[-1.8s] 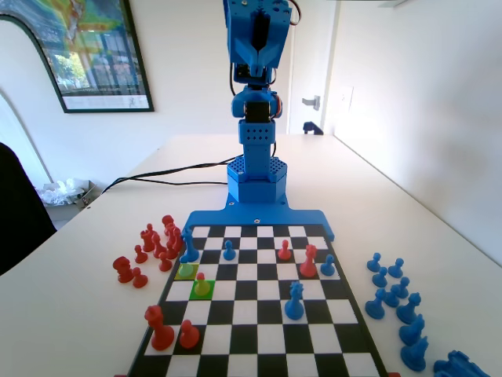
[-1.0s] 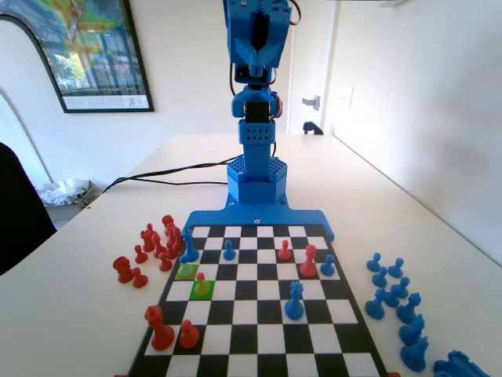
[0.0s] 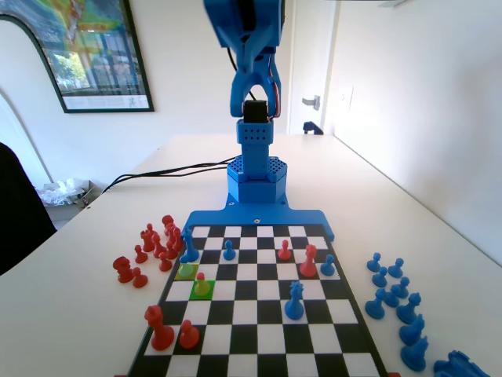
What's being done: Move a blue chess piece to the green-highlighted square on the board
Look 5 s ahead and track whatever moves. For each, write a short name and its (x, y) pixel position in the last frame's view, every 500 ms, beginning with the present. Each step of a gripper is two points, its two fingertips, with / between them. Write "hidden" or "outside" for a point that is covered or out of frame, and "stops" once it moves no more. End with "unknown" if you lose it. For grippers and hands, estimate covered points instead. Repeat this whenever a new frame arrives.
gripper: (236, 114)/(236, 114) (224, 168)/(224, 168) (202, 222)/(205, 222) (209, 263)/(218, 265) (210, 270)/(218, 272) (196, 277)/(205, 280) (200, 283)/(209, 286) (199, 288)/(208, 291) (200, 293)/(210, 296) (201, 298)/(210, 300) (201, 300)/(210, 302)

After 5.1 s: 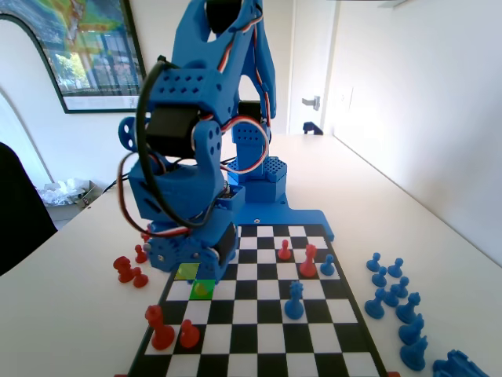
red pawn: (202, 284) (202, 284) (202, 278) (181, 233) (160, 187) (158, 195) (163, 211) (166, 217) stops
gripper: (203, 298)/(211, 300) (201, 297)/(203, 297) (196, 284)/(198, 284) (145, 225)/(146, 226) (161, 189)/(162, 190) (162, 211)/(163, 212) (164, 221)/(164, 221) (164, 230)/(165, 231) (163, 232)/(166, 234) (172, 220)/(175, 222) (167, 220)/(170, 221)

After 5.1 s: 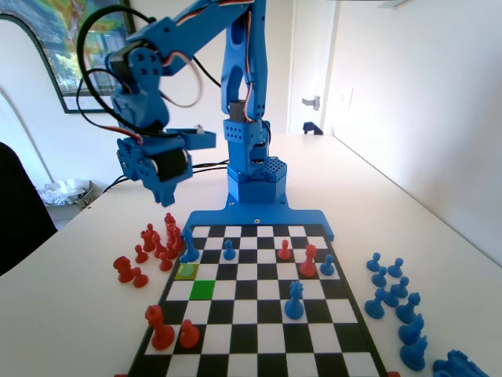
blue pawn: (185, 266) (185, 266) (185, 266) (185, 266) (185, 266) (185, 266) (184, 266) (187, 265) (202, 281) stops
gripper: (170, 227)/(174, 229) (190, 257)/(196, 258) (179, 280)/(188, 281) (176, 281)/(185, 283) (178, 289)/(186, 290) (178, 292)/(183, 292) (177, 290)/(179, 291) (191, 290)/(193, 290) (199, 301)/(201, 302) (195, 307)/(199, 307) (195, 308)/(205, 310)

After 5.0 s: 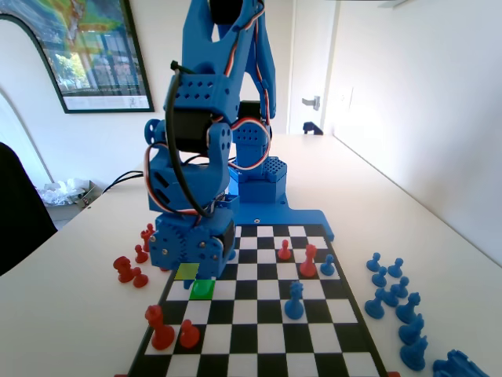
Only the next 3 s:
gripper: (195, 308)/(205, 310) (194, 282)/(201, 283) (221, 198)/(221, 198) (256, 122)/(256, 122) (259, 116)/(259, 116) (253, 97)/(260, 98) (251, 97)/(258, 98)

